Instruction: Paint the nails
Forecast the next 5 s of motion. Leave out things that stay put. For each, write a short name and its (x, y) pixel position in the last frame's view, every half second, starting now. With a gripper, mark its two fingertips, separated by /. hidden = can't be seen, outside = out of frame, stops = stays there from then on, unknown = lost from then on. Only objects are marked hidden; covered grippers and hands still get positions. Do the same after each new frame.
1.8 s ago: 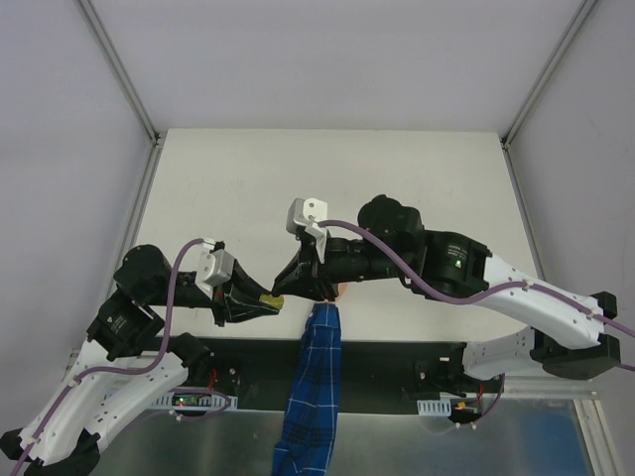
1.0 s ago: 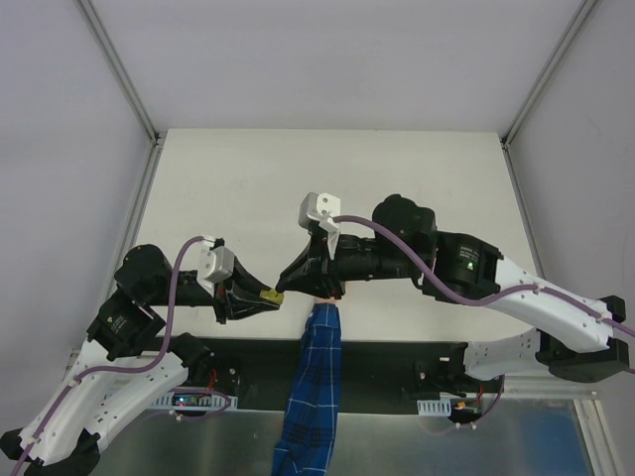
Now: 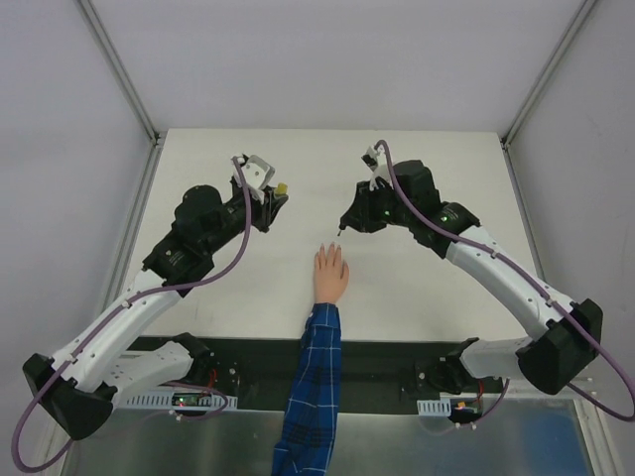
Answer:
yellow nail polish bottle: (281, 189) (268, 174) (260, 158) (250, 155) stops
black brush cap: (342, 227) (338, 224) (317, 222) (313, 236) (316, 240) stops
robot's left gripper: (282, 189)/(286, 193) (269, 175)/(274, 178) (262, 160)/(267, 163) (250, 157)/(256, 160) stops
robot's right gripper: (343, 219)/(347, 218) (339, 216)/(343, 215) (319, 213)/(323, 213) (313, 229)/(317, 228) (316, 234)/(319, 233) stops

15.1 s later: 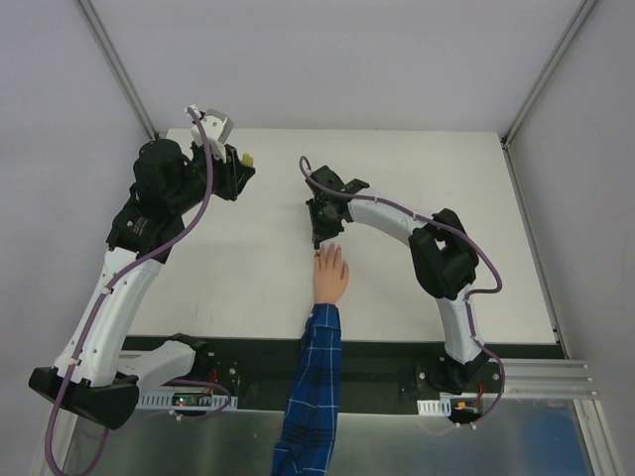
yellow nail polish bottle: (247, 161) (247, 161) (244, 175) (255, 226) (268, 266) (271, 277) stops
black brush cap: (316, 246) (315, 243) (321, 210) (340, 226) (329, 252) (298, 261) (276, 265) (271, 265) (270, 265) (271, 267) (273, 271)
robot's left gripper: (248, 163)/(253, 166) (248, 163)/(253, 166) (243, 172)/(248, 174) (266, 235)/(270, 239) (279, 268)/(280, 273) (278, 275)/(279, 281) stops
robot's right gripper: (316, 240)/(319, 240) (314, 237)/(318, 236) (314, 197)/(318, 197) (343, 218)/(346, 217) (331, 253)/(335, 250) (286, 250)/(289, 246) (273, 257)/(277, 253) (267, 258)/(270, 254) (266, 258)/(270, 254) (268, 263)/(271, 258) (270, 273)/(273, 268)

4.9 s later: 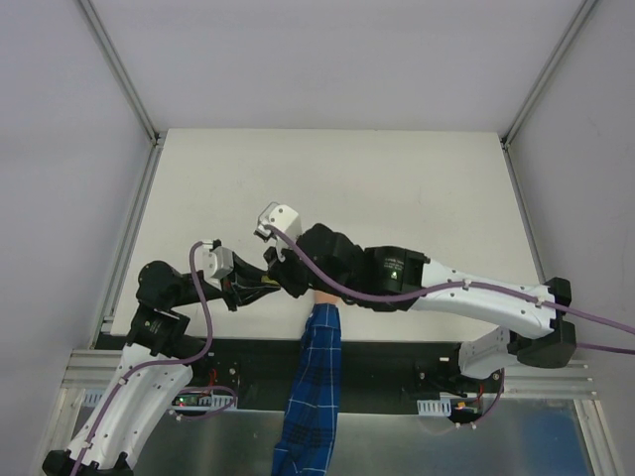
robot's left gripper: (278, 276)/(280, 282) (278, 276)/(279, 282) (278, 276)/(279, 281) (278, 275)/(279, 281) (281, 284)/(282, 291) (282, 287)/(282, 293) (282, 287)/(282, 293) (282, 291)/(281, 297) (272, 278)/(274, 283) (271, 273)/(274, 278) (280, 282)/(281, 288)
robot's right gripper: (269, 271)/(272, 267) (269, 270)/(273, 266) (269, 274)/(278, 266) (289, 300)/(311, 264) (281, 298)/(285, 264) (276, 288)/(278, 262) (274, 286)/(274, 275) (273, 283)/(273, 280) (267, 269)/(270, 267) (263, 271)/(283, 260) (279, 307)/(286, 272)

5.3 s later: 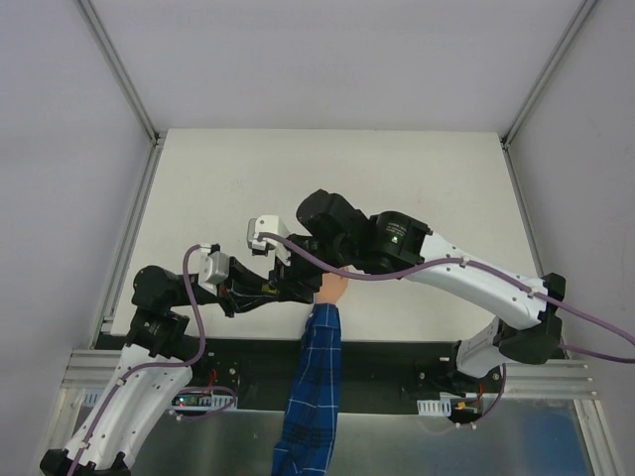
robot's left gripper: (281, 287)/(281, 293) (281, 289)/(281, 295) (281, 290)/(281, 297) (273, 280)/(275, 285) (273, 274)/(275, 280) (281, 286)/(281, 292) (281, 292)/(281, 298) (281, 295)/(281, 301) (276, 278)/(278, 284) (275, 273)/(277, 279) (280, 278)/(280, 284)
robot's right gripper: (277, 298)/(278, 274) (272, 293)/(272, 280) (271, 290)/(271, 285) (266, 277)/(270, 274) (261, 275)/(286, 260) (282, 296)/(291, 268) (274, 300)/(276, 279) (269, 291)/(269, 285) (266, 271)/(270, 267) (263, 268)/(285, 255) (288, 300)/(295, 264)

